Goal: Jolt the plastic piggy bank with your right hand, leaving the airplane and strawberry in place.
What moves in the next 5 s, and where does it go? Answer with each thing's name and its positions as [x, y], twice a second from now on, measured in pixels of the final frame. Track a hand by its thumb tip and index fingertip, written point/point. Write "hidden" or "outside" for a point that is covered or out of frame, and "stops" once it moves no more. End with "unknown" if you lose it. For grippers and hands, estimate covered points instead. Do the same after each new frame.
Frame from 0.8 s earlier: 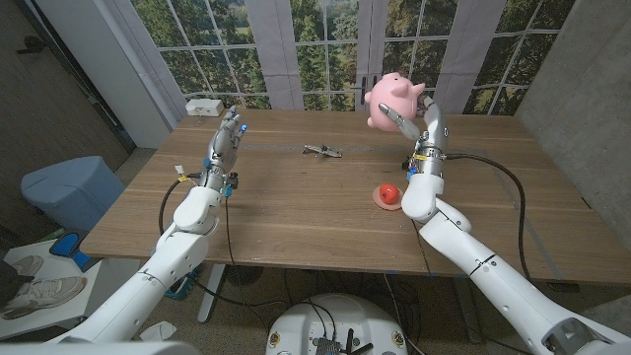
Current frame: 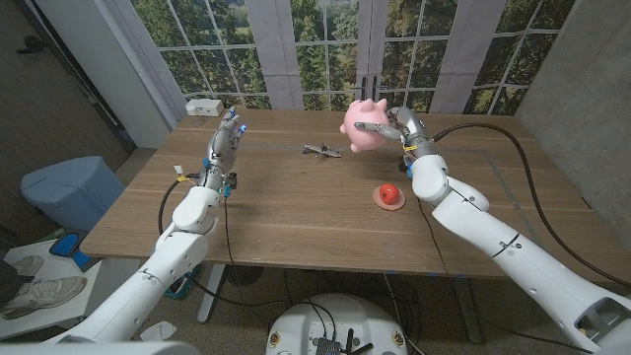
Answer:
pink piggy bank: [366, 125] [359, 130] [352, 136] [344, 141] [335, 151] [328, 160] [324, 168] stops
right robot hand: [355, 124]/[382, 112] [349, 129]/[373, 116] [341, 137]/[364, 120] [331, 147]/[354, 125] [322, 160]/[341, 133] [316, 173]/[331, 140] [313, 182]/[324, 147] [314, 185]/[321, 149] [317, 181]/[323, 148] [317, 172]/[328, 143] [316, 161]/[334, 139]

